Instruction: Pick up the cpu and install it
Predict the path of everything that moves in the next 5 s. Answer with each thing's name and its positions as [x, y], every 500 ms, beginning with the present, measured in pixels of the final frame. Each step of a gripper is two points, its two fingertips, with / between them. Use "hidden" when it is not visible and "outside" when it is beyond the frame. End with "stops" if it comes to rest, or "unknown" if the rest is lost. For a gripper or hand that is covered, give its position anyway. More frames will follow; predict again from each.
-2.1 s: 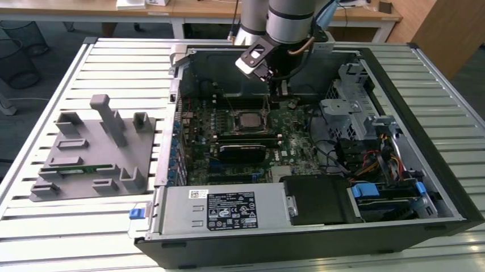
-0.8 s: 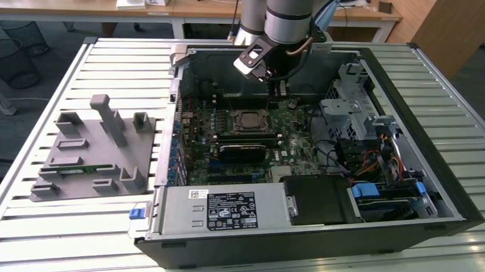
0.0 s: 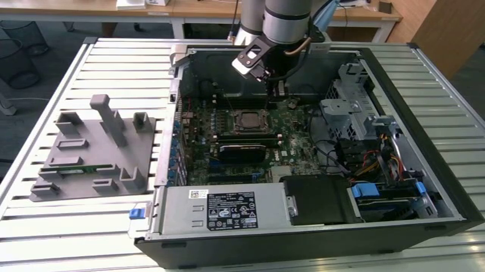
gripper: [270, 111]/[270, 111] [269, 111]/[269, 111] [266, 112]/[266, 111] [260, 112]/[260, 112] [257, 113]/[257, 113] [256, 114]/[255, 114] [254, 114]/[254, 114] stops

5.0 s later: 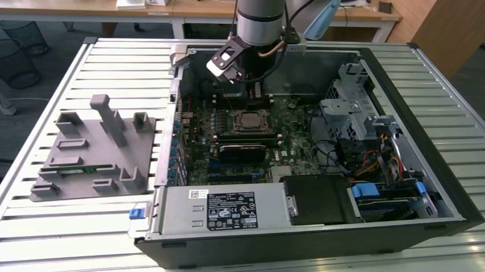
gripper: [251, 113]/[251, 113] [251, 110]/[251, 110] [252, 104]/[252, 104] stops

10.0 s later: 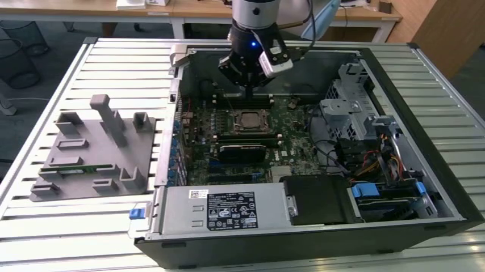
gripper: [247, 101]/[247, 101] [243, 102]/[243, 102] [243, 102]/[243, 102] [243, 102]/[243, 102] [243, 102]/[242, 102] [242, 102]/[241, 102] [240, 102]/[240, 102] [238, 102]/[237, 102] [235, 102]/[234, 102] [230, 102]/[230, 102] [229, 102]/[229, 102]

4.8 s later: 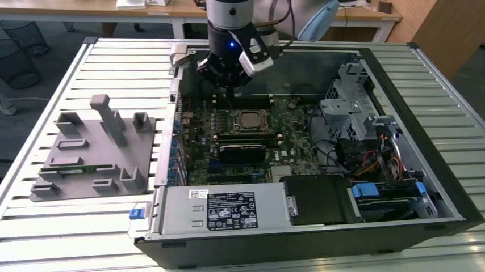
gripper: [229, 102]/[229, 102] [228, 102]/[228, 102] [227, 103]/[227, 103] [225, 103]/[225, 103] [223, 103]/[222, 103] [221, 102]/[220, 102] stops

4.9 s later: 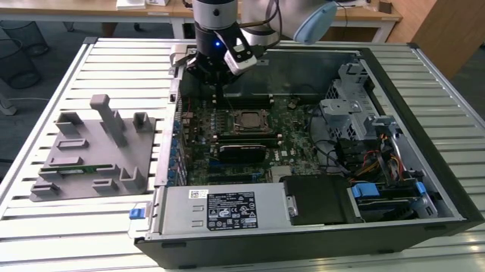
metal CPU socket locking lever: [227, 99] [230, 99] [232, 98] [238, 100] [247, 105] stops
gripper: [219, 100]/[219, 100] [223, 100]/[222, 100] [227, 100]/[227, 100] [233, 99]/[232, 99] [238, 100]/[238, 100] stops

